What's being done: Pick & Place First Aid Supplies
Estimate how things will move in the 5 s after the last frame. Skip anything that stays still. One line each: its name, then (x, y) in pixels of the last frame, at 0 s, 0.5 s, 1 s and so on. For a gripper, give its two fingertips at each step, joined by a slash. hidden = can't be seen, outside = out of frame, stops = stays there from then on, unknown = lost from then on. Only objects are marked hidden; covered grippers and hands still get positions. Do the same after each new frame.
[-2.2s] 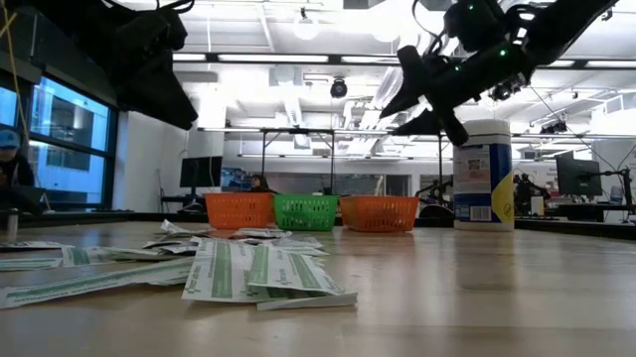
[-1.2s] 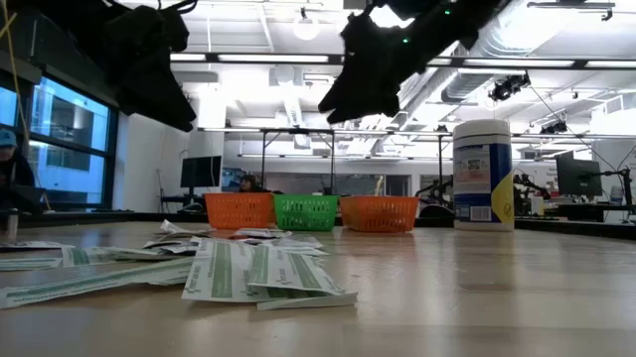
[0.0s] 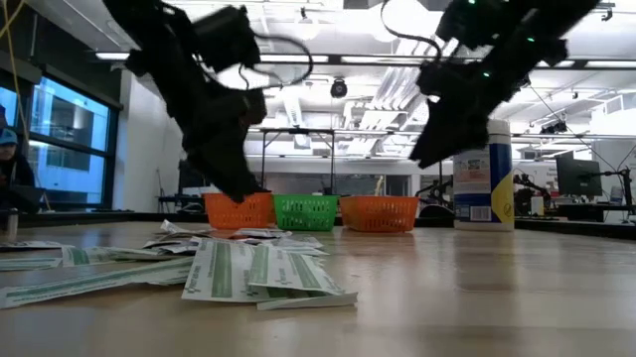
small white wipe packet: (250, 233) (250, 233) (250, 233) (250, 233) (250, 233) (250, 230) (247, 227) (245, 223) (239, 212) (230, 198) (238, 172)
robot's left gripper: (242, 198)/(250, 192) (237, 209)/(250, 196) (240, 207)/(252, 198) (241, 214)/(243, 216) (246, 221)/(245, 225) (240, 244)/(242, 249) (239, 249)/(240, 250) (241, 237)/(242, 237) (230, 234)/(230, 234) (218, 213)/(218, 213) (238, 180)/(238, 180)
robot's right gripper: (410, 160)/(418, 167) (433, 152)/(439, 162) (433, 152)/(439, 162) (431, 149)/(437, 160) stops

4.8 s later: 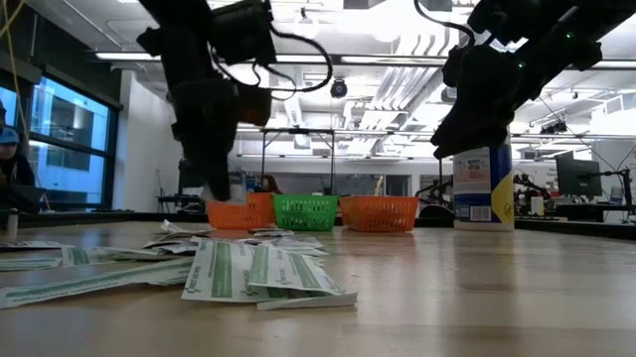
small white wipe packet: (225, 189) (258, 147) (287, 126) (303, 125) (301, 152) (300, 167) hidden hidden hidden hidden hidden
robot's left gripper: (226, 196)/(226, 196) (261, 158)/(261, 158) (288, 133)/(288, 133) (310, 130)/(310, 130) (299, 169)/(299, 169) (302, 168)/(303, 168) (301, 172)/(308, 168) (286, 173)/(291, 167) (268, 189)/(265, 189) (263, 217)/(254, 224) (260, 231)/(249, 236)

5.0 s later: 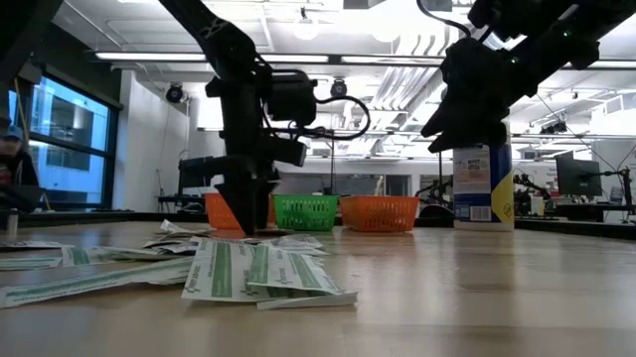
small white wipe packet: (267, 231) (265, 231) (255, 229) (241, 216) (257, 184) (294, 163) (312, 159) hidden hidden hidden hidden
robot's left gripper: (260, 231)/(249, 236) (252, 235)/(247, 237) (236, 236)/(235, 236) (235, 211)/(235, 211) (245, 184)/(245, 184) (290, 159)/(290, 159) (302, 161)/(302, 161) (306, 176)/(306, 176) (304, 188)/(307, 187) (301, 172)/(306, 170) (295, 164)/(298, 161)

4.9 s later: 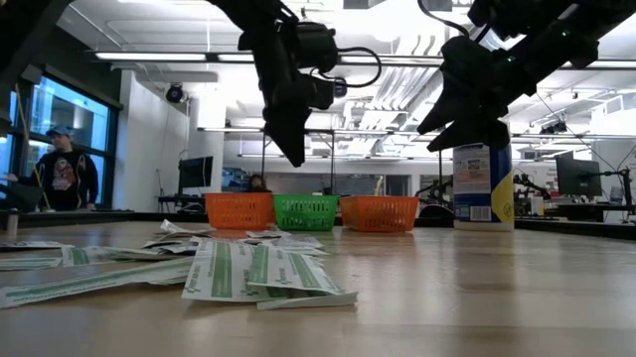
small white wipe packet: (269, 234) (269, 234) (269, 234) (269, 234) (269, 234) (269, 233) (267, 232) (262, 228) (283, 194) (311, 153) (308, 173)
robot's left gripper: (297, 164)/(300, 161) (289, 161)/(291, 157) (279, 157)/(283, 154) (253, 207)/(262, 210) (259, 220)/(271, 223) (257, 236)/(269, 238) (237, 258)/(243, 259) (242, 255)/(243, 255) (273, 200)/(273, 200) (313, 153)/(313, 153) (304, 161)/(304, 161)

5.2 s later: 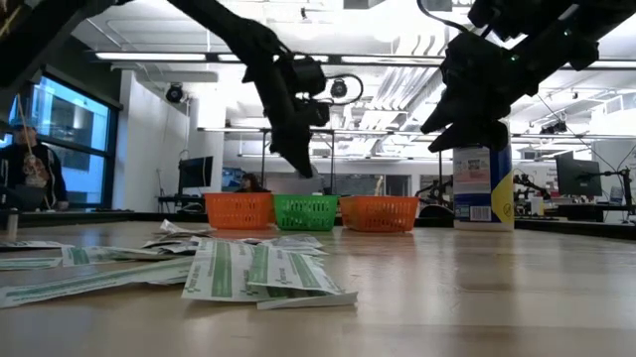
robot's left gripper: (307, 174)/(307, 174) (307, 187)/(307, 186) (302, 188)/(307, 186) (300, 175)/(304, 173) (310, 157)/(316, 155) (297, 158)/(305, 157) (285, 152)/(292, 149) (278, 137)/(283, 132) (228, 139)/(234, 130) (199, 167)/(202, 155) (182, 174)/(178, 164)
robot's right gripper: (421, 134)/(428, 150) (421, 139)/(430, 153) (422, 138)/(431, 154) (420, 136)/(430, 152) (422, 134)/(430, 152) (424, 131)/(431, 151) (431, 125)/(435, 147) (436, 113)/(437, 137) (409, 101)/(410, 128) (318, 151)/(326, 169) (300, 235)/(314, 238)

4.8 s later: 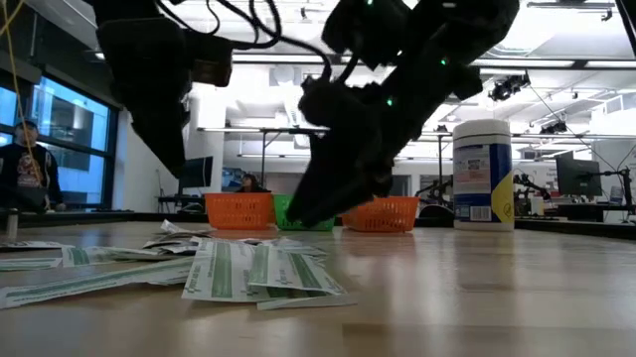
small white wipe packet: (297, 241) (297, 241) (293, 242) (303, 226) (314, 209) (320, 189) (320, 162) (317, 157) (312, 168) (309, 175) hidden
robot's left gripper: (184, 173)/(182, 163) (183, 173)/(178, 165) (175, 176)/(168, 170) (174, 176)/(169, 169) (175, 176)/(171, 168) (175, 176)/(172, 168) (174, 176)/(175, 167) (185, 155)/(190, 148) (188, 126)/(194, 107) (179, 91)/(183, 61) (171, 91)/(174, 63)
robot's right gripper: (291, 217)/(305, 223) (300, 239)/(314, 240) (297, 255)/(305, 255) (304, 254)/(304, 254) (323, 215)/(323, 215) (321, 179)/(321, 179) (314, 139)/(314, 139) (315, 161)/(315, 161) (307, 162)/(307, 162) (306, 187)/(306, 187) (309, 202)/(309, 202)

